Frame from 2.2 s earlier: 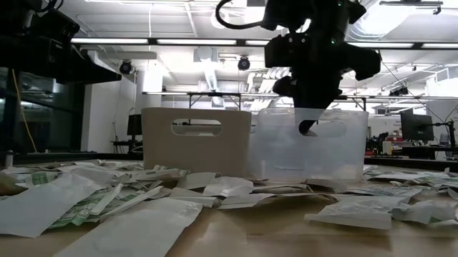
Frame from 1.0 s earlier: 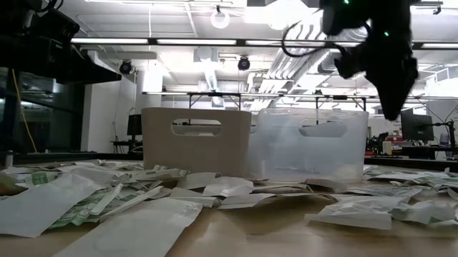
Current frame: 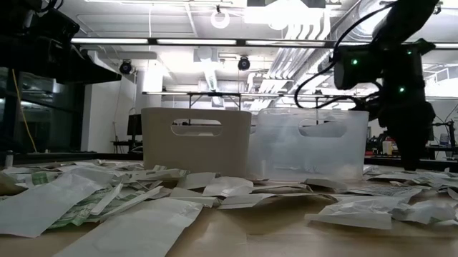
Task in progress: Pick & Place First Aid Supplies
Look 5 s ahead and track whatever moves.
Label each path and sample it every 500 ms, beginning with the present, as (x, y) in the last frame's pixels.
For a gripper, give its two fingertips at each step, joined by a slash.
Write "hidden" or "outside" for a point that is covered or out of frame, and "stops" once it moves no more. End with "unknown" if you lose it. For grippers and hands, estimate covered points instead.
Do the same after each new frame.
small printed bandage packet: (406, 172) (404, 169) (394, 147) (371, 85) hidden hidden (331, 72) (303, 126) (309, 130) (309, 130) (302, 137)
robot's right gripper: (412, 174)/(413, 172) (415, 181)/(416, 180) (390, 150)/(390, 150) (365, 58)/(365, 58) outside outside (330, 74)/(330, 74) (301, 116)/(302, 116) (296, 116)/(306, 127) (298, 111)/(305, 125) (305, 115)/(296, 114)

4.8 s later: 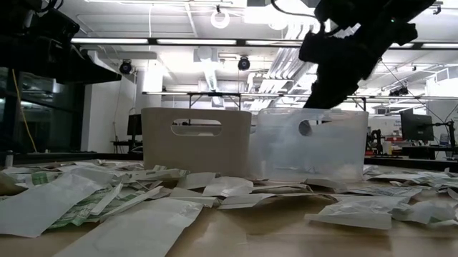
small printed bandage packet: (305, 131) (297, 146) (293, 152) stops
crinkled bandage packet: (365, 169) (365, 169) (365, 169) (365, 169) (365, 169) (363, 170) (359, 170) (355, 170) hidden hidden (309, 108)
robot's right gripper: (301, 115)/(299, 119) (302, 113)/(295, 106) (345, 115)/(341, 115) (342, 140)/(343, 139) (342, 158)/(338, 151) (335, 172)/(328, 161) (330, 178)/(323, 168) (332, 179)/(331, 177) (335, 172)/(335, 172) (337, 129)/(337, 129) (317, 100)/(317, 100)

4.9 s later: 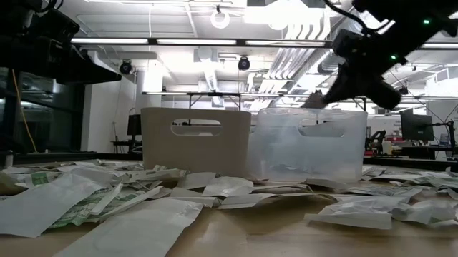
crinkled bandage packet: (313, 103) (292, 128) (281, 140) hidden hidden hidden hidden hidden hidden hidden hidden
narrow bandage packet: hidden hidden hidden hidden hidden hidden hidden hidden hidden (339, 121) (325, 101)
robot's right gripper: (323, 102)/(323, 102) (285, 115)/(285, 115) (281, 123)/(281, 123) (292, 122)/(292, 117) (341, 127)/(350, 138) (354, 146)/(366, 157) (347, 162)/(358, 171) (346, 166)/(353, 171) (346, 165)/(346, 165) (353, 138)/(353, 138) (330, 79)/(330, 79)

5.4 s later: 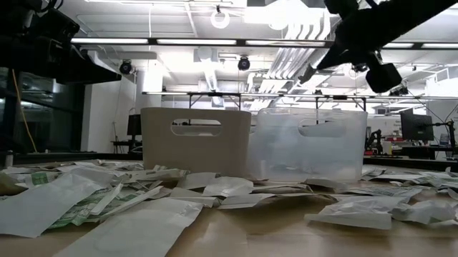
narrow bandage packet: (307, 74) (295, 44) (288, 85) (290, 155) (290, 168) stops
robot's right gripper: (318, 68)/(318, 68) (305, 43)/(305, 43) (299, 81)/(299, 81) (304, 96)/(297, 84) (329, 88)/(335, 89) (370, 140)/(379, 147) (344, 144)/(356, 157) (342, 155)/(350, 164) (342, 158)/(348, 166) (332, 166)/(337, 173) (335, 172)/(336, 173)

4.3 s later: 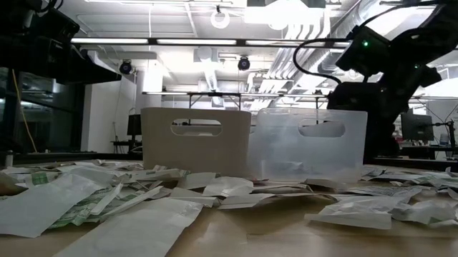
white rectangular bandage packet: (366, 171) (366, 171) (365, 171) (367, 148) (369, 110) (331, 80) (291, 54) (271, 34) (261, 26) (260, 27) (252, 43)
robot's left gripper: (120, 77)/(115, 76) (120, 77)/(115, 76) (120, 77)/(115, 76) (120, 77)/(115, 76) (121, 74)/(117, 73) (124, 60)/(121, 52) (163, 41)/(161, 28) (235, 38)/(235, 23) (261, 35)/(262, 20) (261, 33)/(261, 32) (260, 36)/(260, 36)
robot's right gripper: (334, 162)/(340, 170) (333, 169)/(337, 174) (337, 168)/(338, 168) (357, 137)/(357, 137) (358, 101)/(358, 101) (330, 70)/(330, 70) (296, 46)/(296, 46) (271, 23)/(271, 23) (263, 12)/(263, 12) (263, 12)/(263, 12) (271, 6)/(274, 11)

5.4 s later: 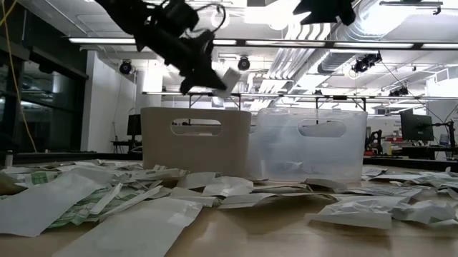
robot's left gripper: (225, 90)/(225, 90) (210, 124)/(210, 124) (209, 130)/(213, 127) (212, 92)/(215, 88) (158, 114)/(158, 114) (132, 136)/(129, 136) (116, 145)/(109, 146) (112, 151)/(105, 153) (106, 166)/(98, 168) (99, 170)/(98, 170) (121, 147)/(121, 147)
robot's right gripper: (294, 17)/(301, 25) (298, 25)/(305, 32) (299, 26)/(306, 33) (304, 36)/(311, 43) (324, 33)/(328, 42) (345, 39)/(346, 54) (339, 44)/(339, 61) stops

